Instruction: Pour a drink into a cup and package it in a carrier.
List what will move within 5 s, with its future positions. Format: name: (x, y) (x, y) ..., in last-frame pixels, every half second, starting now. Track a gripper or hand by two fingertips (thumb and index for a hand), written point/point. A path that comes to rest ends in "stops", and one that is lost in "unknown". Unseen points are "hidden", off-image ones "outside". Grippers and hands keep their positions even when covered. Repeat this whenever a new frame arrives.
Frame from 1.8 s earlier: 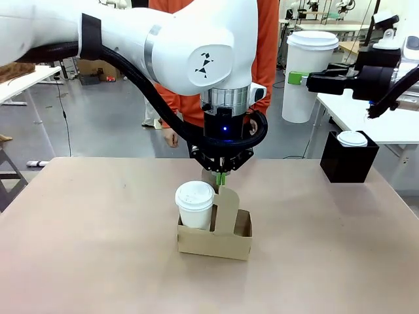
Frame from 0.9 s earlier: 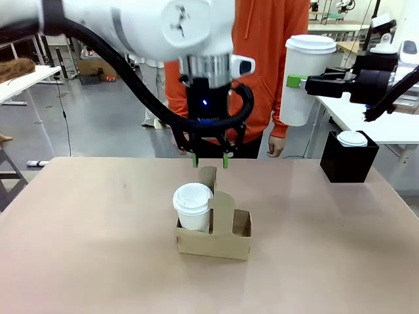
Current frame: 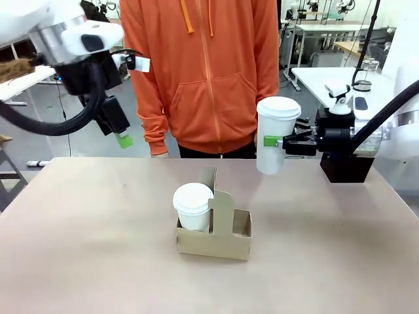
white lidded paper cup: (275, 135) (274, 141) (265, 153) (252, 170) (244, 183) (241, 191) (242, 199) (242, 207) (242, 212) stops
hand on the left: (168, 164)/(165, 170) (171, 158)/(167, 164) (186, 158)/(182, 164) (192, 158)/(187, 164) stops
hand on the right: (256, 145)/(257, 151) (254, 152)/(256, 158) (269, 152)/(270, 158) (273, 155)/(274, 161) stops
robot's left gripper: (128, 146)/(112, 133) (126, 149)/(112, 135) (123, 152)/(109, 138) (131, 153)/(120, 135) stops
robot's right gripper: (264, 128)/(263, 140) (263, 134)/(263, 146) (252, 144)/(255, 157) (236, 162)/(244, 178) (225, 179)/(235, 195) (224, 184)/(234, 200) (227, 194)/(238, 209) (225, 204)/(238, 220) (226, 206)/(241, 225) (236, 196)/(252, 218) (270, 177)/(281, 197)

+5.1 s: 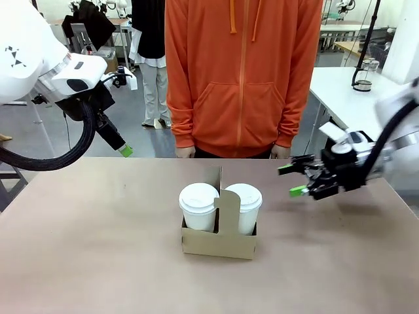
brown cardboard cup carrier: (219, 226) (219, 226) (219, 226) (219, 226) (220, 226) (222, 211) (238, 169) (273, 120) (306, 90) (343, 79) (372, 75)
white lidded paper cup: (242, 214) (242, 214) (242, 214) (242, 214) (242, 214) (242, 197) (252, 154) (277, 109) (301, 83) (332, 75) (362, 73)
white lidded paper cup: (200, 214) (200, 214) (200, 214) (200, 214) (200, 214) (204, 201) (227, 162) (272, 114) (312, 86) (356, 76) (384, 72)
hand on the left: (194, 157)/(189, 163) (194, 157)/(189, 163) (195, 156)/(191, 162) (205, 145)/(202, 152) (220, 151)/(215, 159) (230, 166)/(222, 172) (251, 122)/(245, 127) (286, 79)/(281, 83) (316, 58)/(317, 63) (354, 50)/(355, 54) (386, 48)/(388, 53)
hand on the right: (272, 157)/(275, 162) (272, 157)/(275, 162) (273, 157)/(276, 162) (276, 157)/(279, 162) (280, 154)/(282, 159) (272, 143)/(272, 148) (256, 133)/(256, 138) outside outside outside outside
robot's right gripper: (284, 172)/(293, 190) (367, 162)/(360, 175) (392, 161)/(378, 172) stops

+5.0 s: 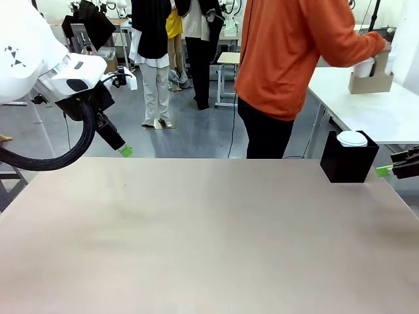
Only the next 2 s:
brown cardboard cup carrier: (372, 75) (381, 80) stops
white lidded paper cup: (362, 73) (390, 77) (386, 78) stops
white lidded paper cup: (384, 72) (373, 80) stops
hand on the left: (386, 48)/(388, 53) (397, 56)/(399, 60) (399, 56)/(407, 56) (308, 114)/(303, 120) (294, 130)/(290, 134)

